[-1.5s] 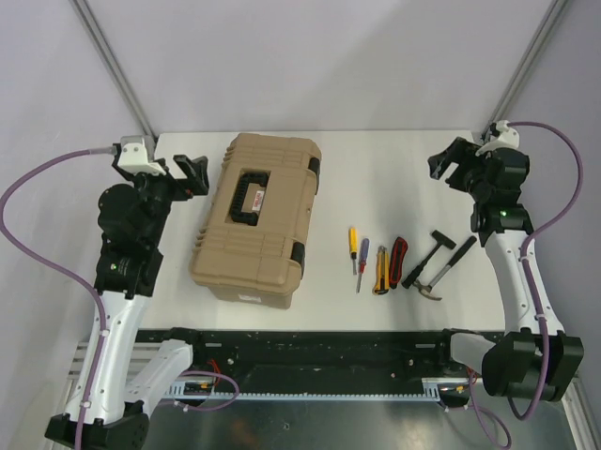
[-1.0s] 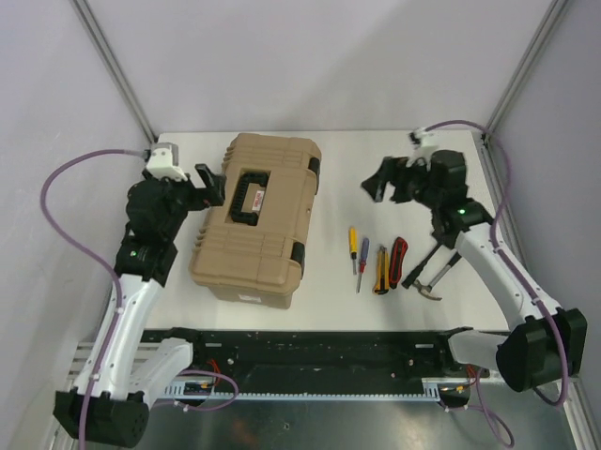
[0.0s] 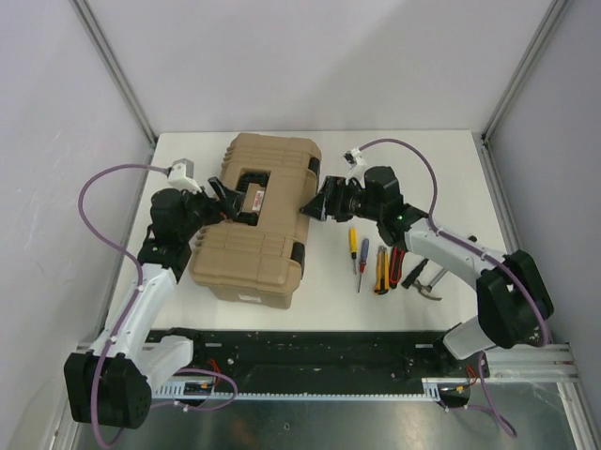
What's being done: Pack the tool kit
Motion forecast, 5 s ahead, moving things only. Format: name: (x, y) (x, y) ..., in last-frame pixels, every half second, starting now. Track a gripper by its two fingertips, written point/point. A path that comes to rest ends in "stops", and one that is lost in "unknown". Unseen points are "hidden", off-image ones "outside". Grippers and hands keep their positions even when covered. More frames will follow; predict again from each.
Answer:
tan plastic toolbox: (256, 220) (256, 214) (256, 208) (255, 203) (255, 203) (255, 203) (264, 200) stops
robot's left gripper: (219, 200)/(244, 195) (220, 196)/(244, 189) (218, 177)/(241, 168) (213, 179)/(241, 171) (201, 208)/(230, 200) (201, 215)/(228, 205) (212, 211)/(236, 201) (216, 211)/(242, 201) (209, 220)/(235, 208) (209, 231)/(236, 219) (210, 230)/(238, 219)
robot's right gripper: (301, 210)/(318, 209) (303, 207)/(308, 209) (301, 191)/(306, 193) (311, 171)/(330, 177) (318, 212)/(333, 220) (314, 220)/(325, 227) (311, 231)/(316, 244) (312, 231)/(314, 249) (321, 223)/(321, 241) (316, 233)/(319, 247) (310, 235)/(313, 248)

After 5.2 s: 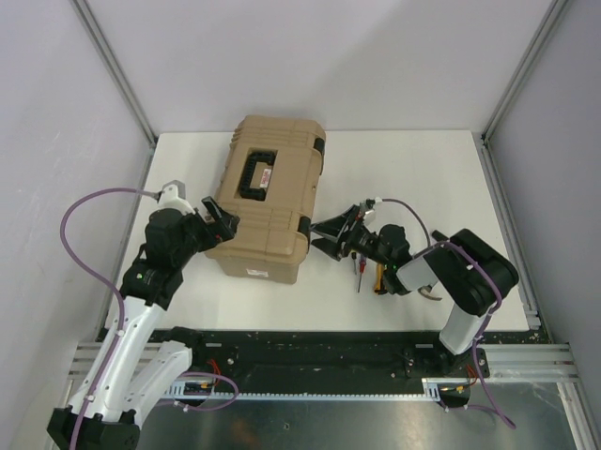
tan plastic toolbox: (266, 199) (275, 194) (282, 190) stops
robot's left gripper: (210, 229)/(238, 219) (221, 228)/(245, 216) (237, 224)/(260, 215) (238, 224)/(261, 215) (238, 224)/(261, 215) (239, 224)/(262, 215) (237, 225)/(260, 216) (235, 225)/(259, 217) (231, 224)/(257, 217) (229, 229)/(255, 220) (228, 231)/(255, 222)
robot's right gripper: (309, 226)/(312, 240) (330, 196)/(328, 217) (352, 215)/(347, 242) (347, 220)/(340, 247) (335, 214)/(328, 232) (336, 220)/(333, 226) (345, 215)/(342, 221) (347, 207)/(345, 224) (347, 204)/(352, 224) (336, 201)/(341, 218) (334, 195)/(345, 209)

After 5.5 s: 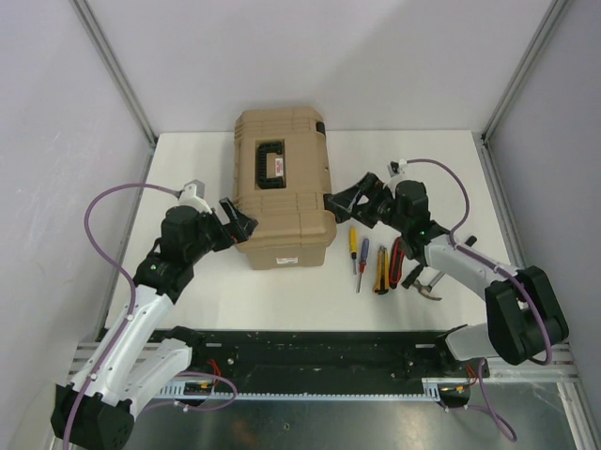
tan plastic toolbox: (284, 188) (284, 188) (284, 188) (284, 188) (284, 188) (283, 188) (279, 190) (270, 197) (265, 203) stops
robot's left gripper: (228, 230)/(255, 222) (228, 230)/(254, 222) (227, 230)/(254, 221) (226, 229)/(253, 220) (213, 212)/(244, 204) (211, 207)/(243, 199) (213, 212)/(243, 203) (205, 224)/(236, 214) (199, 203)/(232, 193) (216, 188)/(249, 181) (225, 181)/(256, 175)
robot's right gripper: (329, 198)/(344, 209) (326, 203)/(344, 214) (337, 201)/(355, 215) (346, 201)/(364, 215) (330, 167)/(341, 173) (325, 172)/(330, 174) (322, 173)/(324, 177) (313, 193)/(314, 194) (309, 204)/(321, 212) (331, 179)/(339, 194) (336, 166)/(333, 185)

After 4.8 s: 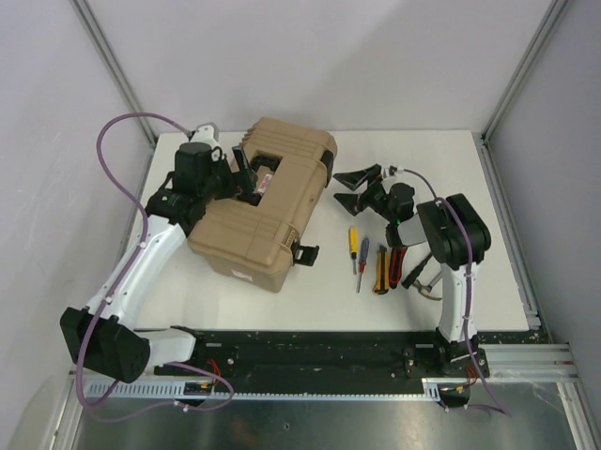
robot's left gripper: (223, 183)/(255, 177) (232, 182)/(263, 177) (236, 186)/(267, 182) (238, 184)/(265, 181) (239, 185)/(262, 181) (239, 185)/(263, 181) stops
robot's right gripper: (335, 175)/(335, 193) (334, 161)/(328, 181) (332, 156)/(325, 176) (331, 154)/(323, 174) (331, 156)/(325, 174) (331, 158)/(328, 176) (333, 151)/(331, 172) (325, 153)/(333, 175) (316, 158)/(335, 175) (321, 155)/(337, 174) (343, 158)/(360, 177)

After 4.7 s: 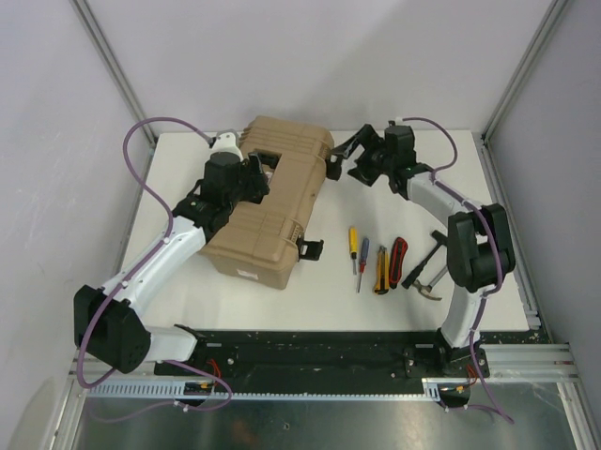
tan plastic toolbox: (266, 202) (266, 202) (266, 202) (266, 202) (278, 202) (281, 202) (282, 200) (281, 195) (279, 187) (272, 184) (264, 184)
robot's left gripper: (241, 185)/(267, 181) (240, 184)/(269, 179) (225, 194)/(255, 187) (198, 213)/(227, 200) (224, 216)/(247, 210) (227, 217)/(250, 210) (231, 216)/(255, 210) (231, 213)/(256, 206) (217, 199)/(247, 194) (202, 178)/(236, 180) (223, 183)/(255, 200)
robot's right gripper: (333, 152)/(349, 171) (340, 151)/(357, 168) (309, 187)/(326, 195) (303, 195)/(320, 202) (310, 192)/(329, 198) (312, 192)/(330, 199) (314, 186)/(330, 195) (315, 176)/(329, 186) (300, 149)/(312, 156) (272, 149)/(281, 153) (260, 155)/(270, 159)

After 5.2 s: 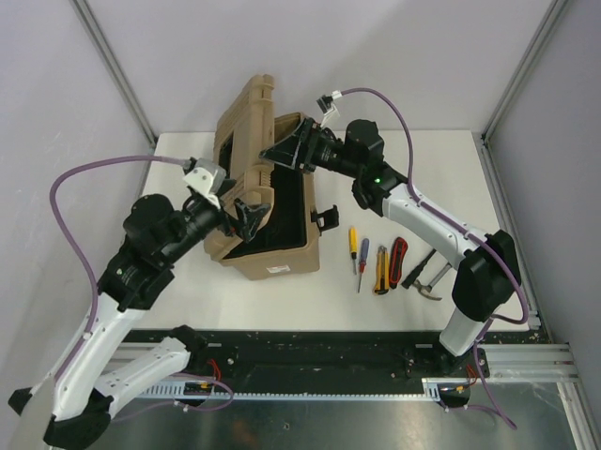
tan plastic toolbox: (264, 184) (264, 184) (264, 184) (262, 189) (261, 190) (260, 190) (258, 190) (259, 190) (260, 190) (255, 194) (244, 197)
robot's left gripper: (237, 182)/(269, 204) (243, 184)/(277, 208) (246, 184)/(275, 202) (251, 184)/(261, 189) (242, 171)/(279, 192) (231, 200)/(268, 222) (229, 210)/(250, 223) (226, 209)/(249, 222) (218, 206)/(242, 217) (185, 211)/(210, 215) (158, 218)/(181, 214)
robot's right gripper: (260, 155)/(270, 158) (259, 152)/(270, 157) (260, 151)/(270, 156) (266, 148)/(276, 155) (268, 148)/(278, 156) (268, 147)/(277, 156) (268, 145)/(277, 155) (281, 137)/(291, 149) (310, 157)/(328, 167) (304, 193)/(320, 198) (305, 196)/(314, 199)

